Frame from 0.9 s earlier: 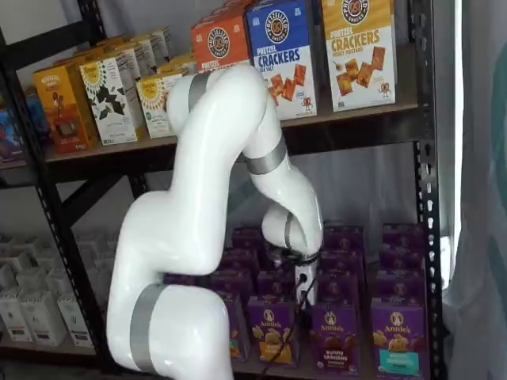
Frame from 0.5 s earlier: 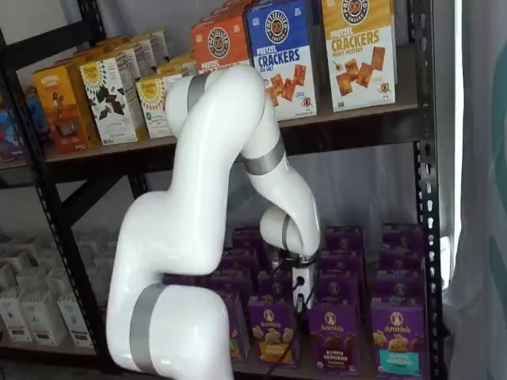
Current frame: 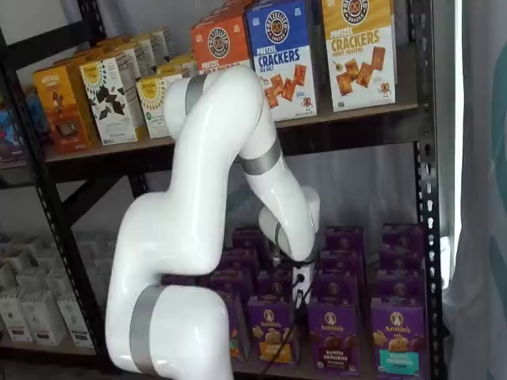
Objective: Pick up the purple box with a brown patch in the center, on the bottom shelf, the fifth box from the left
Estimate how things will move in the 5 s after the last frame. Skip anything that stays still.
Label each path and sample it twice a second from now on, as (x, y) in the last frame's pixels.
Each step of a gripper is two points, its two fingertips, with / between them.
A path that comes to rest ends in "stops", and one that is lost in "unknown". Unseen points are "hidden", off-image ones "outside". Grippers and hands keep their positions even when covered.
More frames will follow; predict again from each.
purple Annie's box with brown patch: (334, 337) (334, 337) (334, 337) (334, 337) (334, 337) (334, 337) (334, 338) (334, 339) (334, 340) (332, 344) (327, 351)
gripper: (300, 322)/(305, 294) (304, 316)/(308, 289) (313, 317)/(316, 291) (318, 324)/(321, 299) (319, 331)/(322, 305) (319, 329)/(321, 308) (318, 327)/(321, 308) (318, 324)/(320, 311) (318, 323)/(319, 313) (316, 324)/(317, 315) (311, 333)/(312, 324)

